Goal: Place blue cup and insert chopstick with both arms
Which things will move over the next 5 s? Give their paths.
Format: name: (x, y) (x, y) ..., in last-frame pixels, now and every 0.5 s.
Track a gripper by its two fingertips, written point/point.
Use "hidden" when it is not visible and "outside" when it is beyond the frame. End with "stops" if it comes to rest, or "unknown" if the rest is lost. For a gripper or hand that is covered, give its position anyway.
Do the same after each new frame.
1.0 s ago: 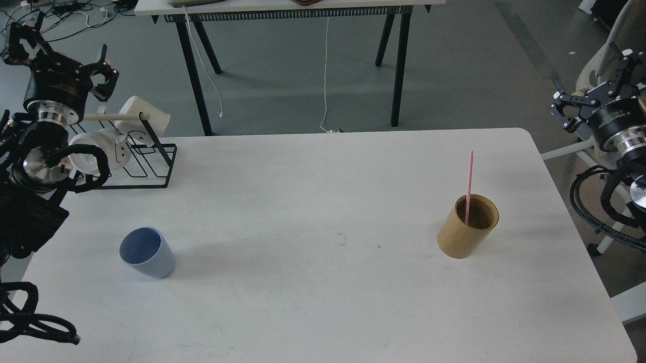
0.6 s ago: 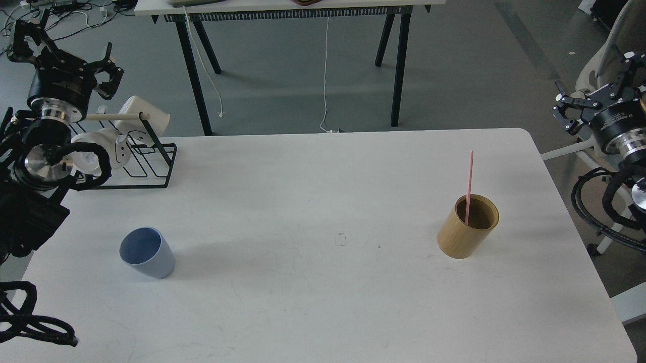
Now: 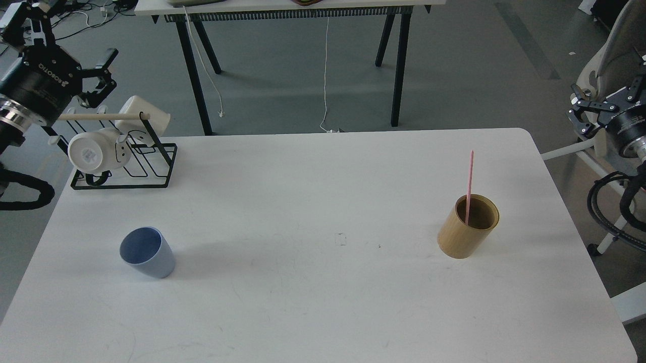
blue cup: (147, 252) (147, 252) (147, 252) (144, 254) (147, 227) (192, 181) (298, 206) (330, 239) (336, 248) stops
robot's left gripper: (70, 8)/(117, 54) (103, 64)/(107, 100) (135, 208)/(109, 204) (123, 246)/(106, 240) (126, 228)/(125, 228) (170, 156)/(170, 156) (317, 193)/(317, 192) (337, 232)/(336, 230) (333, 231)/(326, 220) (344, 193)/(318, 165) (283, 10)/(282, 49)
robot's right gripper: (627, 51)/(574, 83) (641, 47)/(585, 80) outside/(595, 78) outside/(598, 75) outside/(598, 75) outside/(621, 30) outside/(603, 18) outside/(592, 29) outside/(589, 31) outside/(585, 39) (622, 3)/(590, 55)

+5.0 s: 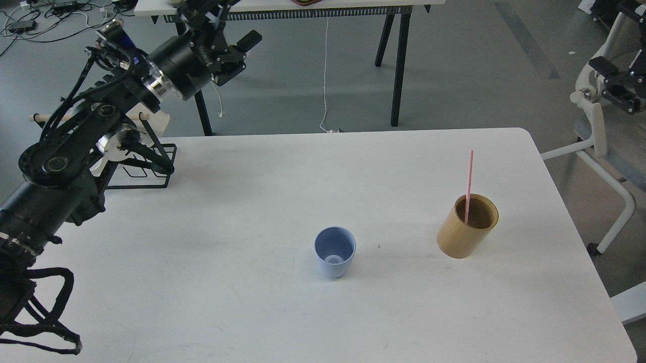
pink chopstick: (468, 199) (468, 199) (468, 199) (468, 199) (468, 199) (448, 191) (406, 176) (365, 162) (350, 191) (341, 204) (336, 226)
robot's left gripper: outside/(266, 41) outside/(142, 25) (89, 20)/(140, 51) (92, 30)/(141, 61) (90, 32)/(139, 62) (88, 30)/(138, 60) stops
robot's right gripper: (620, 5)/(591, 57) (543, 63)/(561, 81) (469, 169)/(497, 166) (464, 182)/(478, 180) (463, 179)/(469, 178) (466, 174)/(466, 174) (491, 81)/(491, 81) (364, 126)/(364, 126) (353, 166)/(353, 166) (333, 179)/(334, 179) (334, 196)/(340, 193)

